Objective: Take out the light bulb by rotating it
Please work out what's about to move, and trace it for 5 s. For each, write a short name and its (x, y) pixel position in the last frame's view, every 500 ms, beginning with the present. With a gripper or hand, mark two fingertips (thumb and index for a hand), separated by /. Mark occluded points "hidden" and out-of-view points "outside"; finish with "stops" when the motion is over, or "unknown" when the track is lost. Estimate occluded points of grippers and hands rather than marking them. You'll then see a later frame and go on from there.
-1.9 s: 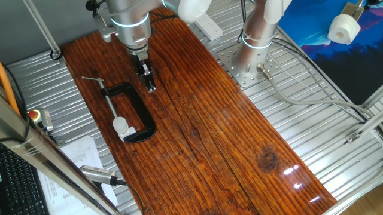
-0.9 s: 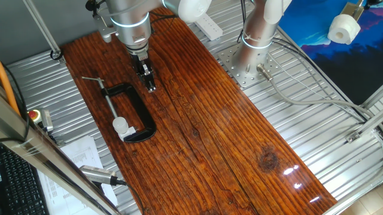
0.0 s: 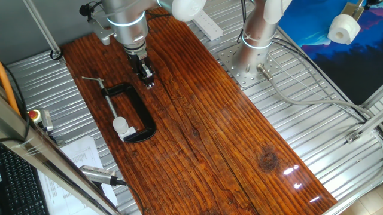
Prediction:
white toilet paper roll: (344, 29) (344, 29) (344, 29) (344, 29) (344, 29) (344, 29) (344, 29) (347, 25) (356, 16) (362, 12) (366, 11)
human hand: outside outside outside outside outside outside outside (351, 12)/(338, 13) (357, 7)/(347, 5) outside (363, 6)/(351, 5)
gripper: (150, 88)/(140, 77) (143, 85)/(142, 83) (135, 89)/(135, 89) (127, 98)/(127, 98) (124, 102)/(124, 102) (123, 105)/(123, 105) (123, 105)/(123, 105) (123, 104)/(123, 104) (119, 111)/(114, 107) (122, 120)/(111, 112) (123, 127)/(112, 119)

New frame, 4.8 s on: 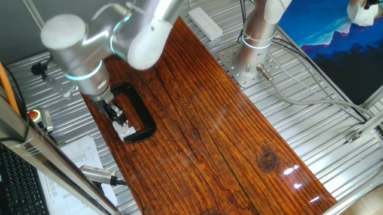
white toilet paper roll: (363, 13) (371, 10) (375, 8) hidden hidden hidden hidden hidden hidden hidden hidden

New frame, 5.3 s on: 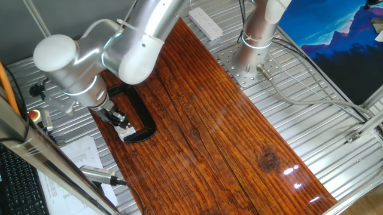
gripper: (124, 127)/(115, 122) (125, 125)/(114, 123) (126, 124)/(114, 125) (125, 122)/(114, 126) (126, 121)/(115, 127) (125, 121)/(115, 127) (125, 121)/(115, 127) (125, 121)/(115, 127) (125, 122)/(114, 128) (126, 121)/(104, 131) (126, 118)/(100, 126)

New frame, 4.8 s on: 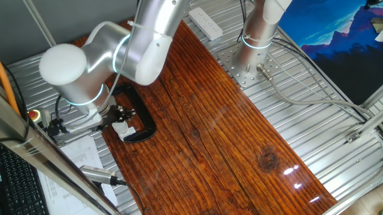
gripper: (128, 119)/(102, 128) (125, 119)/(99, 122) (123, 122)/(103, 119) (128, 124)/(110, 117) (128, 128)/(113, 117) (127, 129)/(113, 118) (125, 128)/(117, 119) stops

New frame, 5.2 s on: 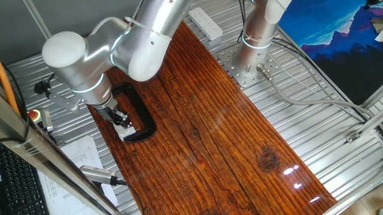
gripper: (125, 126)/(116, 121) (126, 124)/(115, 123) (127, 123)/(115, 125) (127, 122)/(115, 126) (126, 121)/(115, 127) (126, 120)/(116, 127) (126, 121)/(116, 128) stops

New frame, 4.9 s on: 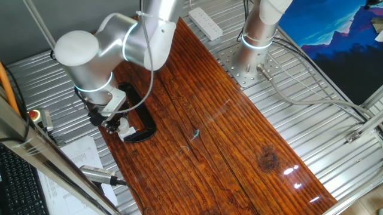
gripper: (125, 120)/(119, 129) (125, 120)/(119, 130) (125, 121)/(119, 131) (128, 116)/(116, 133) (129, 118)/(112, 131) (130, 121)/(109, 127) (127, 124)/(111, 124) (126, 125)/(111, 121) stops

